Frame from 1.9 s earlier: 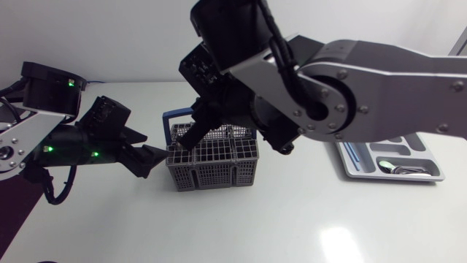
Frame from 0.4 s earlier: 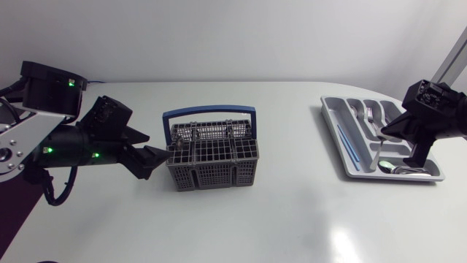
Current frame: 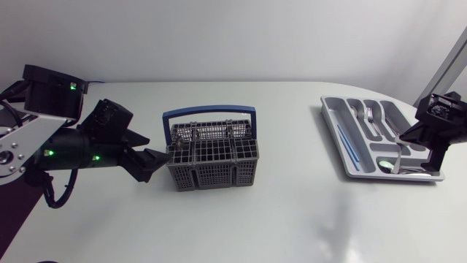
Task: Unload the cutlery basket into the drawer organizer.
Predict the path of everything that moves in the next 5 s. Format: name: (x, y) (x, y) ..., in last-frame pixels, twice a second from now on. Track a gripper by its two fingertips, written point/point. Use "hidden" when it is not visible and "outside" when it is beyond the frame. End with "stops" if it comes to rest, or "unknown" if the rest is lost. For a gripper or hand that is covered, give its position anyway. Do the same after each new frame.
metal spoon: (399, 155) (420, 157) (421, 159) (407, 168) (404, 169) stops
robot's left gripper: (149, 146)/(172, 165) (149, 146)/(172, 165) (149, 147)/(171, 166) (147, 149)/(170, 168) (144, 148)/(167, 167) (143, 150)/(165, 168) (143, 158)/(163, 177) (156, 164)/(174, 184) (155, 161)/(174, 179) (154, 161)/(173, 177) (150, 152)/(168, 168)
robot's right gripper: (399, 141)/(399, 141) (416, 145)/(416, 145) (417, 152)/(418, 151) (406, 154)/(409, 143) (355, 140)/(362, 124) (289, 147)/(297, 131) (245, 153)/(256, 138) (227, 153)/(239, 139) (203, 148)/(218, 136) (185, 145)/(201, 136) (179, 144)/(195, 137)

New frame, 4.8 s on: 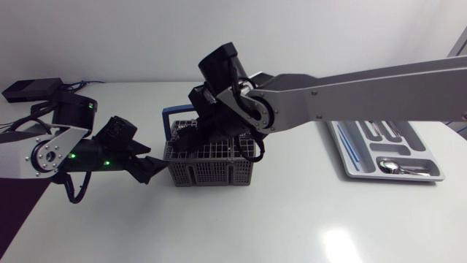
robot's left gripper: (151, 155)/(169, 171) (149, 149)/(166, 165) (145, 146)/(162, 161) (144, 144)/(161, 160) (144, 145)/(161, 160) stops
robot's right gripper: (180, 144)/(197, 136) (175, 141)/(192, 135) (170, 141)/(187, 135) (167, 143)/(182, 137) (169, 139)/(184, 134) (175, 141)/(189, 136) (176, 138)/(191, 133) (173, 138)/(185, 134) (172, 140)/(179, 137) (174, 140)/(174, 140) (168, 135)/(169, 135)

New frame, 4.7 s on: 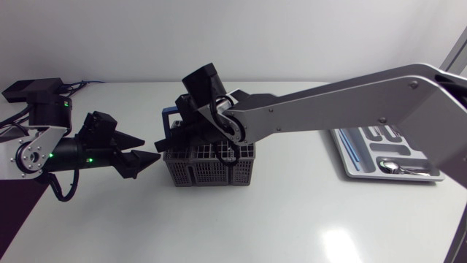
metal spoon: hidden hidden hidden (198, 119) (263, 127) (327, 136) (385, 146) (411, 157) (411, 163) (404, 169) (404, 169)
robot's left gripper: (146, 147)/(162, 162) (146, 148)/(162, 163) (145, 147)/(162, 162) (144, 146)/(161, 163) (142, 148)/(159, 166) (147, 153)/(164, 172) stops
robot's right gripper: (172, 140)/(173, 140) (166, 130)/(166, 130) (161, 110)/(161, 110) (187, 97)/(187, 97) (237, 104)/(238, 104) (319, 121)/(319, 121) (376, 132)/(376, 132) (401, 150)/(401, 150) (403, 155)/(406, 154) (395, 150)/(413, 143) (350, 141)/(368, 132)

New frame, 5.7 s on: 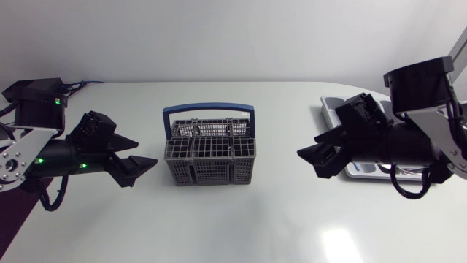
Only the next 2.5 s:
robot's left gripper: (139, 149)/(159, 169) (133, 151)/(154, 172) (114, 149)/(141, 168) (103, 149)/(132, 170) (84, 155)/(119, 170) (66, 161)/(106, 167)
robot's right gripper: (296, 156)/(315, 142) (285, 165)/(309, 145) (286, 166)/(311, 144) (300, 163)/(329, 141) (327, 157)/(364, 137) (347, 159)/(388, 144)

